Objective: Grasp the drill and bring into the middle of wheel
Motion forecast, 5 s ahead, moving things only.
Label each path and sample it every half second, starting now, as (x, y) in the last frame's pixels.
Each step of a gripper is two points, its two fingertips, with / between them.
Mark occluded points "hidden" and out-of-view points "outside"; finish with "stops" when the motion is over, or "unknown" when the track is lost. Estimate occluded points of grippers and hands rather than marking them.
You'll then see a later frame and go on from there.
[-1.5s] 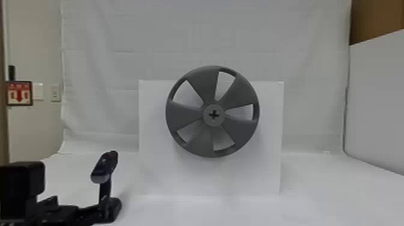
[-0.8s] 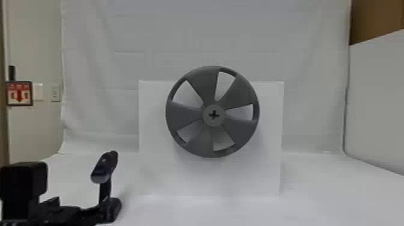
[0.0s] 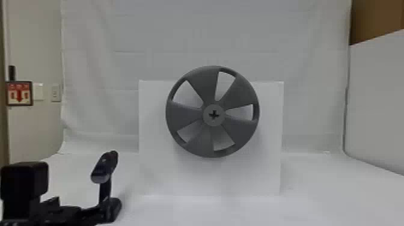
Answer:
robot's left gripper: (64, 198)/(109, 199) (61, 199)/(107, 199) (78, 196)/(120, 196) (89, 191)/(128, 190) (91, 190)/(129, 188) (92, 189)/(128, 186) (89, 188)/(124, 185) (99, 184)/(120, 183) (108, 186)/(117, 186) (107, 187)/(116, 186) (102, 181)/(111, 181)

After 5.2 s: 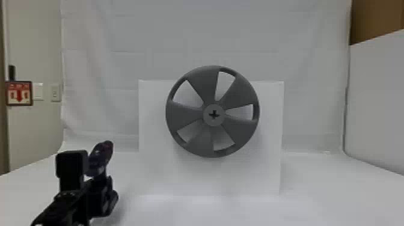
dark blue cordless drill: (101, 179) (124, 171) (147, 164) (168, 158) (180, 158) (193, 158) (201, 157) stops
robot's left gripper: (100, 178)/(109, 177) (109, 165)/(119, 165) (132, 155)/(143, 156) (175, 154)/(186, 156) (200, 155)/(211, 158) (203, 153)/(213, 155) (201, 156)/(210, 158) (203, 154)/(213, 156) (202, 153)/(212, 155) (200, 155)/(209, 156) (199, 154)/(209, 156)

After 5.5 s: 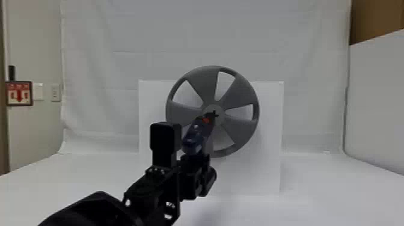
dark blue cordless drill: (199, 155) (199, 155) (198, 155) (185, 154) (159, 163) (148, 178) (147, 185) (147, 187) stops
robot's left gripper: (200, 154)/(209, 155) (199, 154)/(209, 155) (199, 153)/(209, 155) (191, 151)/(200, 152) (152, 160)/(161, 160) (147, 179)/(156, 179) (147, 186)/(156, 186) (147, 187)/(156, 188) (133, 191)/(163, 191) (128, 187)/(164, 189) (119, 191)/(147, 199)

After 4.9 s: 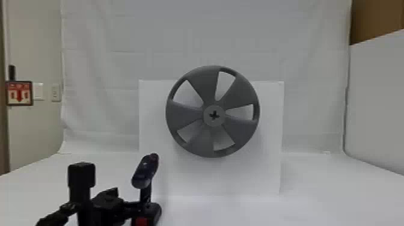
robot's left gripper: (122, 189)/(152, 196) (82, 192)/(110, 198) (29, 176)/(74, 176) (33, 171)/(81, 169) (35, 171)/(82, 170) (35, 171)/(81, 171) (36, 171)/(83, 170) stops

